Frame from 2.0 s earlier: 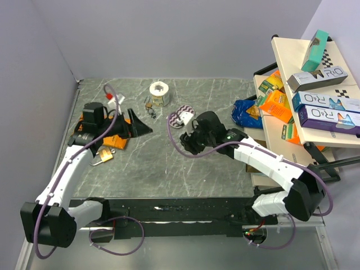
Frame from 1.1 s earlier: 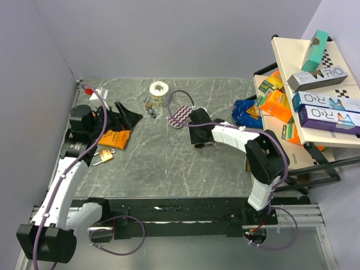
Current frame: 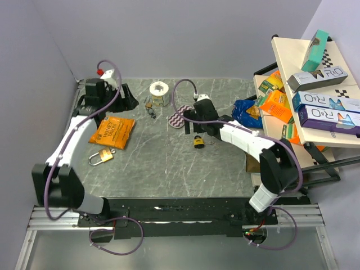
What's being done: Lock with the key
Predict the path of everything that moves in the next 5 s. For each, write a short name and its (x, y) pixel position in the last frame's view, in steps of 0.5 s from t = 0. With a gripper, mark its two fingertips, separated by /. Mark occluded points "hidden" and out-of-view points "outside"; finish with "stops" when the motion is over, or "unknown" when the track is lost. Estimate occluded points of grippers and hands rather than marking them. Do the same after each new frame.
small brass padlock: (148, 103) (148, 103) (148, 103) hidden (149, 124) (152, 129) (155, 133) (155, 134) (155, 134) (159, 95) (164, 87)
key with dark keychain: (151, 113) (151, 113) (152, 113) (152, 115) (154, 126) (158, 136) (161, 142) (161, 142) (161, 141) (162, 110) (165, 102)
robot's left gripper: (124, 105)/(138, 103) (133, 106)/(142, 106) (143, 102)/(150, 103) (145, 104)/(152, 105) (145, 119)/(150, 119) (152, 134)/(158, 135) (151, 132)/(158, 133) (152, 134)/(159, 135) (155, 134)/(157, 134) (160, 91)/(163, 91) (165, 92)/(167, 90)
robot's right gripper: (187, 129)/(204, 126) (183, 122)/(199, 115) (182, 130)/(197, 120) (182, 131)/(197, 121) (183, 130)/(198, 120) (183, 129)/(199, 120) (184, 131)/(198, 120) (184, 133)/(199, 122) (184, 129)/(199, 119) (180, 115)/(195, 102) (169, 104)/(184, 92)

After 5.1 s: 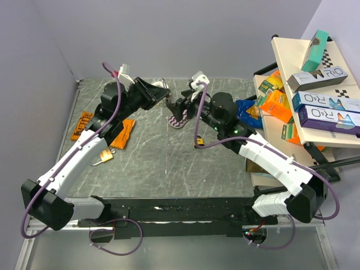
small brass padlock: (165, 88) (166, 88) (167, 88) (168, 89) (175, 91) (179, 115) (176, 147) (176, 148) (177, 149) (177, 153) (178, 152)
key with dark keychain: (166, 102) (166, 102) (165, 102) (166, 103) hidden hidden (190, 154) hidden hidden (188, 160) (188, 155)
robot's left gripper: (167, 92)/(169, 90) (168, 92)/(169, 90) (168, 92)/(170, 89) (169, 92)/(170, 89) (156, 96)/(165, 87) (152, 122)/(157, 137) (164, 143)/(164, 155) (167, 146)/(167, 155) (167, 154)/(167, 154) stops
robot's right gripper: (168, 103)/(181, 92) (169, 94)/(180, 87) (166, 96)/(177, 89) (169, 94)/(170, 93) (177, 95)/(178, 95) (180, 124)/(181, 123) (181, 149)/(181, 147) (182, 152)/(182, 151) (182, 154)/(182, 150) (184, 157)/(186, 140) (185, 159)/(185, 139)

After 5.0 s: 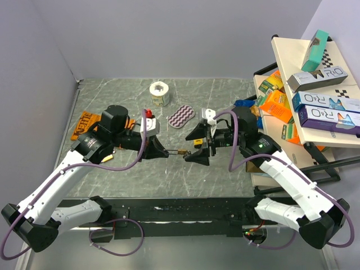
small brass padlock: (178, 152) (179, 149) (179, 149) (181, 152) (183, 156) (185, 156) (178, 152) (178, 152) (179, 152) (180, 156) (181, 160)
key with dark keychain: (188, 155) (190, 154) hidden hidden hidden (198, 169) (190, 156) (187, 161) (187, 161) (189, 162) (190, 167)
robot's left gripper: (169, 155)/(169, 155) (170, 153)/(170, 153) (170, 152)/(170, 153) (173, 156)/(173, 156) (180, 159)/(180, 159) (178, 159)/(178, 159) (169, 156)/(169, 156) (170, 156)/(170, 156) (170, 155)/(170, 156) (173, 159)/(173, 159) (176, 163)/(176, 163)
robot's right gripper: (185, 159)/(185, 139) (181, 160)/(180, 150) (179, 157)/(179, 152) (179, 159)/(178, 154) (177, 162)/(177, 161) (179, 167)/(177, 151) (187, 163)/(185, 147) (184, 158)/(183, 148) (181, 155)/(181, 153) (182, 159)/(182, 157) (182, 164)/(182, 162)

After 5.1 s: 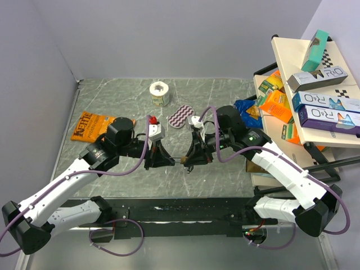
small brass padlock: (181, 160) (176, 151) (176, 127) (172, 124) (169, 125) (168, 126) (166, 127) (165, 128) stops
key with dark keychain: (190, 168) (185, 159) (181, 138) (176, 137) (174, 139) (173, 138) (172, 138) (170, 139) (167, 142) (168, 145) (176, 154)
robot's left gripper: (176, 163)/(176, 163) (166, 145)/(168, 154) (157, 133)/(165, 130) (160, 128)/(165, 121) (164, 126)/(168, 121) (166, 123)/(168, 121) (162, 124)/(164, 121) stops
robot's right gripper: (182, 164)/(182, 162) (179, 155)/(179, 153) (177, 132)/(178, 130) (172, 131)/(173, 129) (169, 131)/(170, 130) (168, 131)/(169, 130) (167, 136)/(174, 129) (169, 136)/(172, 132) (169, 135)/(169, 135) (170, 136)/(170, 136) (175, 147)/(175, 147)

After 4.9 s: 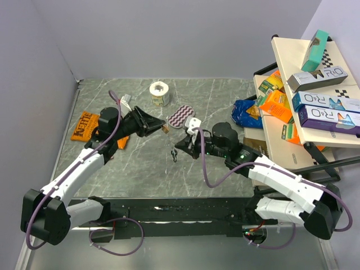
small brass padlock: (164, 128) (160, 134) (163, 154) (167, 149) (171, 149) stops
key with dark keychain: (174, 154) (183, 158) (183, 159) (182, 151) (183, 149) (182, 147) stops
robot's left gripper: (163, 124)/(165, 122) (159, 129)/(161, 127) (161, 152)/(165, 151) (166, 148)/(170, 147) (170, 147)/(174, 146) (171, 146)/(176, 146) (165, 145)/(176, 143) (124, 132)/(141, 127) (93, 148)/(111, 145) (95, 146)/(108, 156) (99, 150)/(108, 161)
robot's right gripper: (175, 145)/(175, 145) (182, 149)/(182, 149) (186, 151)/(186, 151) (184, 143)/(184, 143) (186, 141)/(186, 141) (185, 138)/(185, 138) (182, 140)/(187, 134) (182, 129)/(191, 117) (186, 138)/(195, 125) (184, 137)/(194, 125) (185, 140)/(195, 129)

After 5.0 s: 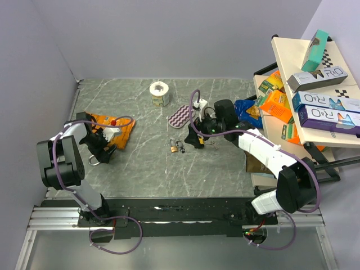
large brass padlock: (102, 156) (102, 157) (122, 163) hidden hidden hidden hidden (166, 145) (170, 140) (172, 140) (173, 141)
robot's left gripper: (99, 150)/(108, 162) (103, 153)/(107, 161) (132, 158)/(132, 171) (157, 142)/(155, 157) (164, 142)/(162, 157) (164, 141)/(163, 156) (163, 140)/(163, 155) (147, 126)/(154, 146) (138, 119)/(149, 128) (148, 132)/(151, 142) (160, 141)/(162, 148)
robot's right gripper: (185, 140)/(195, 129) (185, 140)/(195, 129) (184, 143)/(194, 133) (179, 143)/(187, 137) (169, 150)/(174, 145) (165, 149)/(167, 148) (165, 147)/(166, 147) (170, 146)/(171, 146) (175, 140)/(176, 139) (180, 140)/(179, 137) (180, 141)/(180, 138)

